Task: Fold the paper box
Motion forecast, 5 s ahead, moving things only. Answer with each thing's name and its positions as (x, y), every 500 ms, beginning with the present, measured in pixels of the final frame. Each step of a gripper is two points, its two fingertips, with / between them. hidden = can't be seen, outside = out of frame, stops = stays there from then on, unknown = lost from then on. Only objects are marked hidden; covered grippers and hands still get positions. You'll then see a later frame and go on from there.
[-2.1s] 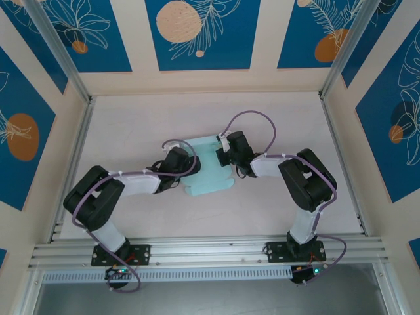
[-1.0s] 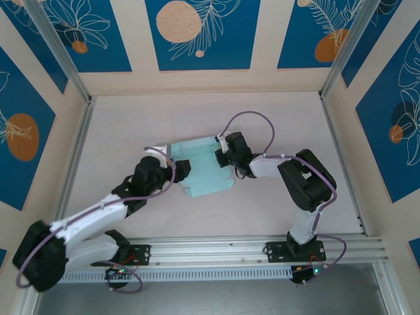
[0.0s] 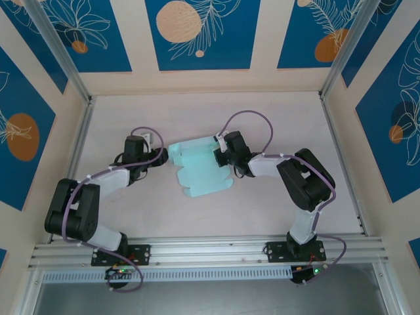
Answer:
robot's left gripper: (156, 155)/(166, 153) (168, 156)/(176, 156) (176, 156)/(184, 157) (176, 159)/(185, 162) (177, 159)/(185, 164) (158, 152)/(168, 155) (154, 161)/(165, 163) (166, 154)/(176, 159) (174, 153)/(180, 156) (175, 149)/(181, 151) (175, 147)/(176, 147)

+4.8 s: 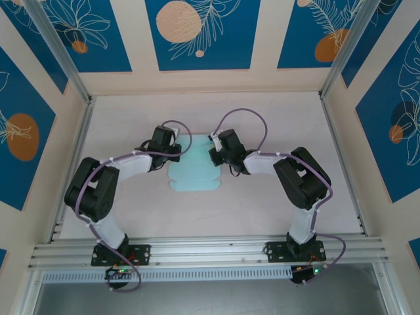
robot's right gripper: (212, 151)/(214, 150) (209, 152)/(215, 150) (215, 143)/(223, 140) (224, 143)/(232, 142) (213, 131)/(224, 130) (208, 141)/(219, 141) (213, 143)/(223, 143) (219, 148)/(228, 147) (210, 152)/(219, 148) (209, 147)/(218, 142) (208, 142)/(216, 138)

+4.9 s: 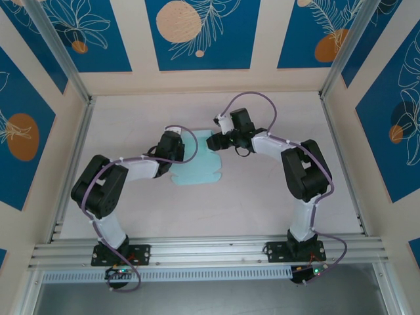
light turquoise paper box: (196, 157) (197, 155) (199, 153) (199, 156) (199, 177) (198, 181) (196, 176) (195, 174) stops
robot's left gripper: (176, 145)/(176, 145) (177, 144)/(177, 144) (178, 144)/(178, 144) (179, 144)/(179, 144) (177, 171)/(178, 171) (175, 181)/(175, 181) (175, 178)/(175, 178) (172, 175)/(174, 175) (172, 172)/(173, 172) (172, 171)/(172, 171) (172, 170)/(178, 169)
robot's right gripper: (208, 142)/(217, 138) (208, 137)/(215, 133) (210, 132)/(214, 130) (213, 133)/(215, 132) (216, 163)/(218, 162) (214, 176)/(219, 174) (216, 176)/(219, 175) (214, 175)/(217, 174) (213, 175)/(217, 174) (213, 173)/(215, 173) (213, 174)/(220, 172)

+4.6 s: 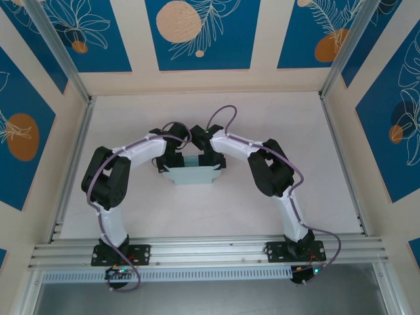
light turquoise paper box: (192, 171) (193, 174) (193, 178) (193, 180) (193, 180) (192, 180) (191, 178) (189, 175) (198, 171) (207, 169) (207, 169)
robot's left gripper: (172, 171)/(173, 171) (171, 170)/(179, 169) (162, 162)/(176, 158) (142, 150)/(161, 141) (150, 145)/(160, 142) (156, 149)/(163, 148) (167, 156)/(172, 155) (171, 168)/(175, 167) (178, 181)/(181, 180) (181, 176)/(188, 174) (172, 153)/(180, 152)
robot's right gripper: (212, 173)/(215, 173) (213, 174)/(222, 171) (205, 176)/(218, 169) (197, 152)/(213, 145) (227, 163)/(240, 159) (211, 208)/(220, 205) (205, 199)/(213, 198) (212, 174)/(220, 175) (217, 157)/(224, 158) (248, 149)/(257, 151) (234, 198)/(248, 204)

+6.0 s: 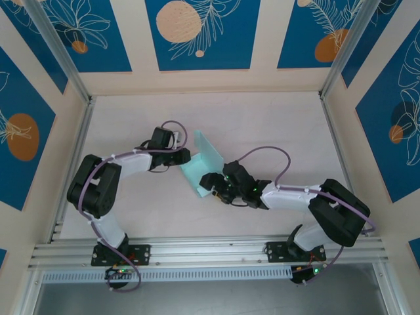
light turquoise paper box: (204, 167) (205, 171) (206, 174) (208, 177) (209, 180) (209, 183) (209, 184) (207, 182) (205, 180) (203, 178) (203, 177)
robot's left gripper: (185, 158)/(190, 157) (189, 163)/(192, 163) (188, 173)/(190, 173) (187, 177)/(191, 175) (175, 161)/(189, 162) (184, 152)/(197, 164) (193, 158)/(201, 176) (193, 166)/(196, 172) (195, 169)/(195, 170) (193, 165)/(193, 165) (193, 164)/(193, 165)
robot's right gripper: (201, 183)/(213, 192) (208, 182)/(217, 189) (216, 186)/(226, 190) (225, 191)/(227, 191) (225, 187)/(227, 187) (227, 191)/(229, 191) (227, 192)/(228, 192) (225, 193)/(227, 193) (225, 192)/(227, 192) (221, 186)/(232, 187) (221, 167)/(233, 168)

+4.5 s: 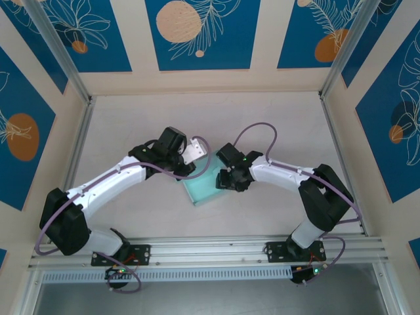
light turquoise paper box: (203, 178) (203, 177) (203, 176) (203, 173) (203, 168) (207, 164) (213, 162) (210, 163) (208, 164) stops
robot's left gripper: (193, 165)/(193, 165) (193, 164)/(193, 165) (194, 163)/(194, 164) (191, 157)/(192, 157) (190, 150)/(191, 151) (180, 141)/(190, 148) (163, 156)/(179, 158) (183, 175)/(191, 176) (184, 169)/(190, 170) (184, 177)/(191, 177) (187, 177)/(188, 177)
robot's right gripper: (221, 186)/(232, 187) (220, 167)/(233, 168) (219, 176)/(229, 177) (223, 177)/(229, 178) (225, 179)/(227, 179) (228, 179)/(230, 179) (231, 181)/(232, 181) (229, 181)/(231, 181) (226, 182)/(228, 182) stops

